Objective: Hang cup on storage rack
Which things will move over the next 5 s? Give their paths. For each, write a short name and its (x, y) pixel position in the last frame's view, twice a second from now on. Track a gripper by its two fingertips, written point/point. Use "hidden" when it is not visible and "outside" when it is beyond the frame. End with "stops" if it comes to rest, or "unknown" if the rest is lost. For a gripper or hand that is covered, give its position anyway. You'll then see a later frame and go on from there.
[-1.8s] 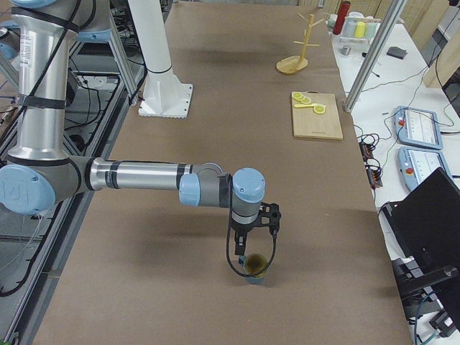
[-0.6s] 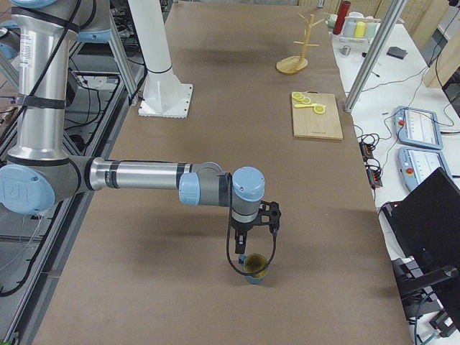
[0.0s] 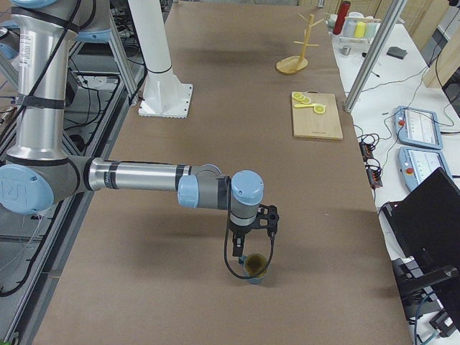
robot's right gripper: (238, 227)/(237, 252) (238, 226)/(237, 251) (239, 222)/(237, 247) (239, 221)/(237, 246) (247, 241)/(247, 267) (255, 252)/(255, 277) (256, 259)/(256, 282) (254, 267)/(254, 282) (253, 272)/(253, 285) stops

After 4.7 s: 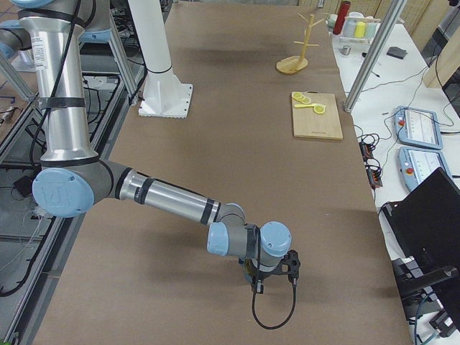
blue mug with yellow interior: (254, 269) (258, 261) (261, 254) (263, 229) (264, 189) (266, 149) (257, 123) (245, 101) (241, 96) stops
robot's right gripper: (255, 274)/(254, 286) (255, 273)/(254, 283) (258, 271)/(258, 273) (273, 233)/(274, 234) (276, 199)/(276, 200) (270, 155)/(270, 156) (256, 117)/(256, 117) (243, 101)/(243, 102) (237, 98)/(237, 98) (237, 97)/(236, 99) (244, 85)/(238, 95)

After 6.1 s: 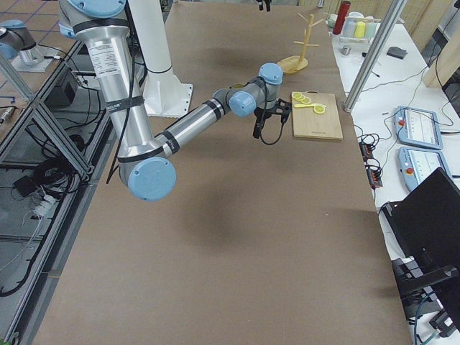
robot's left gripper: (268, 17)/(261, 16) (265, 32)/(256, 32) (257, 52)/(247, 53) (244, 69)/(233, 72) (240, 75)/(230, 80) (239, 80)/(229, 86) (238, 83)/(228, 89) (238, 85)/(229, 91) (237, 87)/(229, 92) stops
robot's right gripper: (263, 129)/(257, 145) (262, 160)/(259, 178) (265, 194)/(265, 214) (265, 204)/(266, 226) (265, 210)/(267, 233) (264, 214)/(266, 237) stops

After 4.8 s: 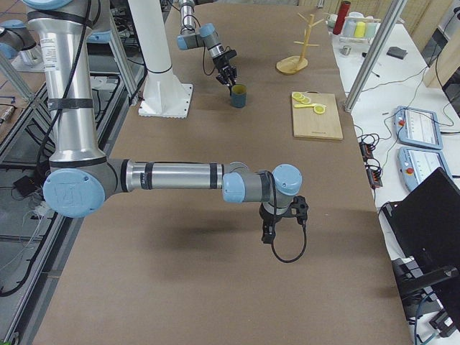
blue mug with yellow interior: (238, 96) (243, 89) (248, 83) (259, 74) (276, 63) (285, 55) (288, 50) (292, 45) (296, 40) (300, 35) (303, 30)
robot's left gripper: (235, 89)/(231, 92) (232, 89)/(230, 90) (242, 78)/(239, 79) (257, 67)/(255, 67) (272, 56)/(271, 57) (283, 49)/(283, 49) (286, 47)/(286, 47) (286, 40)/(287, 39) (288, 35)/(288, 34) (293, 29)/(294, 26) (294, 30)/(295, 27)

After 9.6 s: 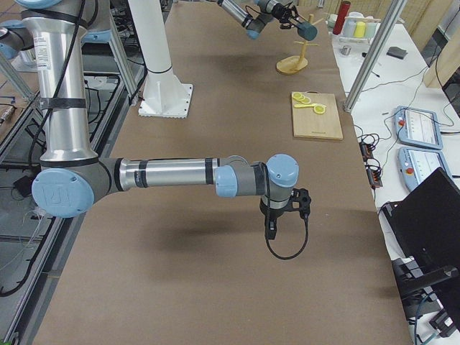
robot's left gripper: (298, 30)/(300, 27) (297, 30)/(299, 27) (294, 32)/(299, 24) (288, 29)/(295, 17) (283, 23)/(289, 9) (285, 16)/(289, 4) (290, 10)/(291, 4) (293, 3)/(293, 4) (287, 1)/(288, 4) outside/(280, 3) (267, 1)/(267, 6)

